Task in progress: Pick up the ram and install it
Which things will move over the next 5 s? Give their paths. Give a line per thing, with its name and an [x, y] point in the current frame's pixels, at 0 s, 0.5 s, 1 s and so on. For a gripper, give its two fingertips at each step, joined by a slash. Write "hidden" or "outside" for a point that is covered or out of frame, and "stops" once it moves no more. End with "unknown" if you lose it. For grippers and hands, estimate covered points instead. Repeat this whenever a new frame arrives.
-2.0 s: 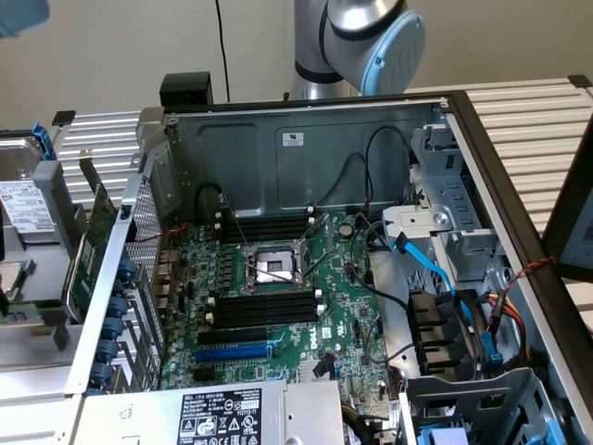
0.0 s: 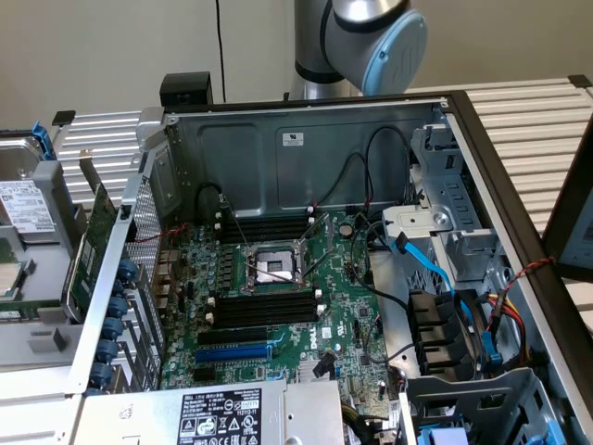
green RAM module: [2, 251] [1, 229] [2, 211] [3, 196] [3, 180] [4, 173] [6, 172] [19, 169] [36, 166] [57, 164] [75, 161]
black two-finger gripper: outside outside outside outside outside outside [5, 172]/[8, 165] [28, 169]/[31, 162] [50, 166]/[53, 160] [72, 164]/[74, 157] [92, 161]/[94, 154]

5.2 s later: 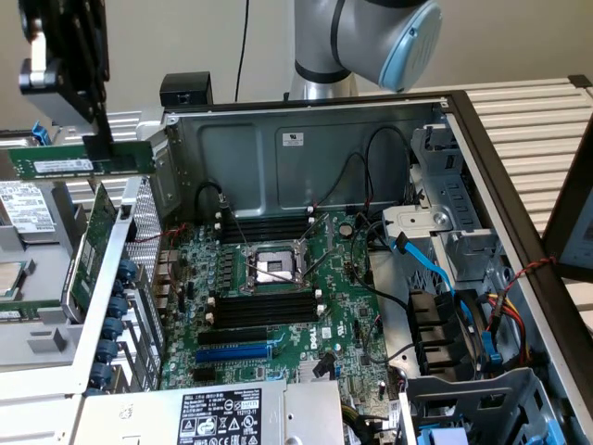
green RAM module: [82, 160] [105, 158] [127, 156] [149, 154] [171, 152] [192, 151] [211, 148] [228, 143] [229, 140] [231, 138] [237, 139]
black two-finger gripper: [100, 159]/[102, 153] [123, 158]/[124, 151] [145, 156]/[147, 149] [168, 154]/[169, 147] [190, 152]/[191, 145] [211, 150]/[212, 143] [230, 146]/[231, 140] [247, 142]/[247, 135] [247, 139]/[247, 133] [250, 137]/[250, 132] [256, 138]/[256, 132]

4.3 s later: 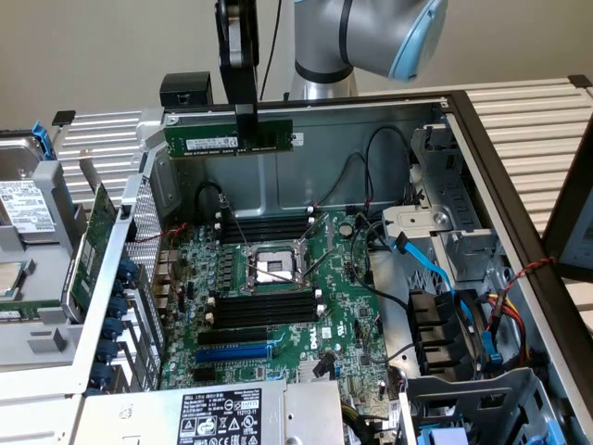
green RAM module: [229, 138] [235, 139] [241, 139] [247, 140] [251, 140] [255, 140] [259, 141] [260, 142] [260, 143] [261, 146] [259, 150]
black two-finger gripper: [247, 137]/[247, 132] [254, 138]/[254, 132] [260, 138]/[260, 133] [267, 139]/[267, 133] [271, 139]/[271, 133] [274, 139]/[274, 134] [277, 140]/[277, 134] [278, 141]/[278, 135] [279, 141]/[279, 136] [279, 146]/[279, 140] [278, 150]/[278, 145]

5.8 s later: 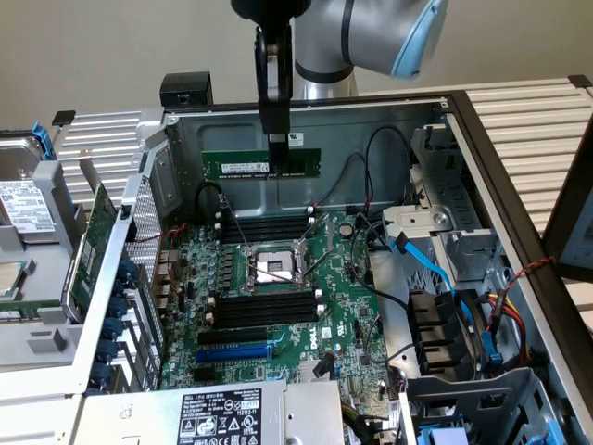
green RAM module: [261, 164] [259, 179] [258, 189] [259, 196] [260, 201] [260, 206] [260, 211] [260, 217] [260, 223] [261, 230] [261, 238]
black two-finger gripper: [279, 164]/[279, 159] [275, 178]/[275, 173] [274, 188]/[274, 183] [275, 195]/[275, 190] [275, 201]/[275, 195] [275, 206]/[275, 200] [275, 211]/[275, 206] [275, 217]/[275, 211] [275, 223]/[275, 218] [276, 230]/[276, 225] [276, 238]/[276, 232]

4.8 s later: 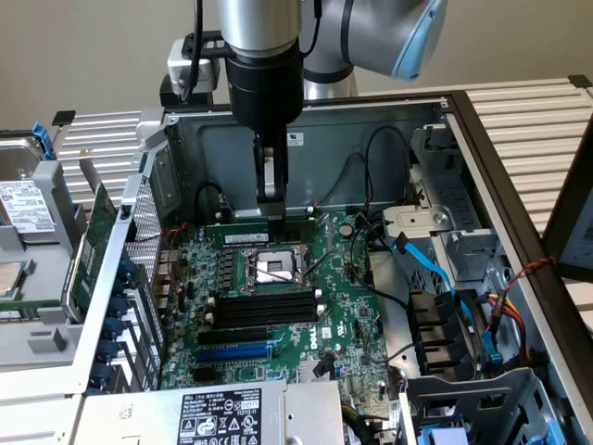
green RAM module: [261, 235] [261, 242] [262, 249] [262, 256] [263, 263] [263, 269] [264, 274] [264, 277] stops
black two-finger gripper: [276, 235]/[276, 229] [276, 242]/[276, 236] [277, 249]/[277, 243] [277, 256]/[277, 251] [278, 263]/[278, 257] [278, 269]/[278, 264] [279, 274]/[279, 269] [279, 277]/[279, 271] stops

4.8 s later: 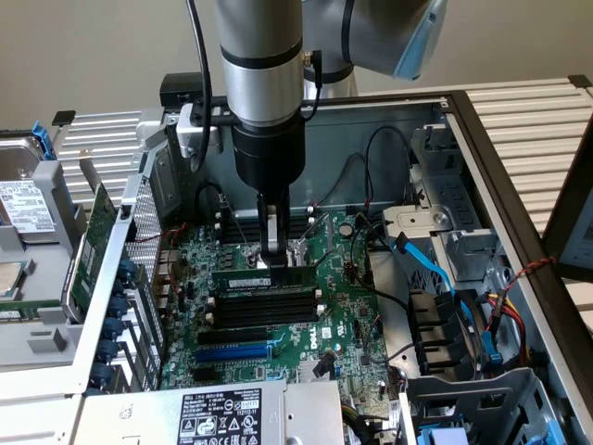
green RAM module: [264, 280] [264, 282] [264, 285] [264, 286] [264, 287] [264, 288] [264, 289] [264, 290] [264, 291] stops
black two-finger gripper: [279, 280]/[279, 274] [279, 282]/[279, 277] [279, 284]/[279, 279] [279, 286]/[279, 280] [279, 286]/[279, 281] [279, 287]/[279, 281] [279, 288]/[279, 282] [279, 289]/[279, 284] [279, 290]/[279, 285] stops

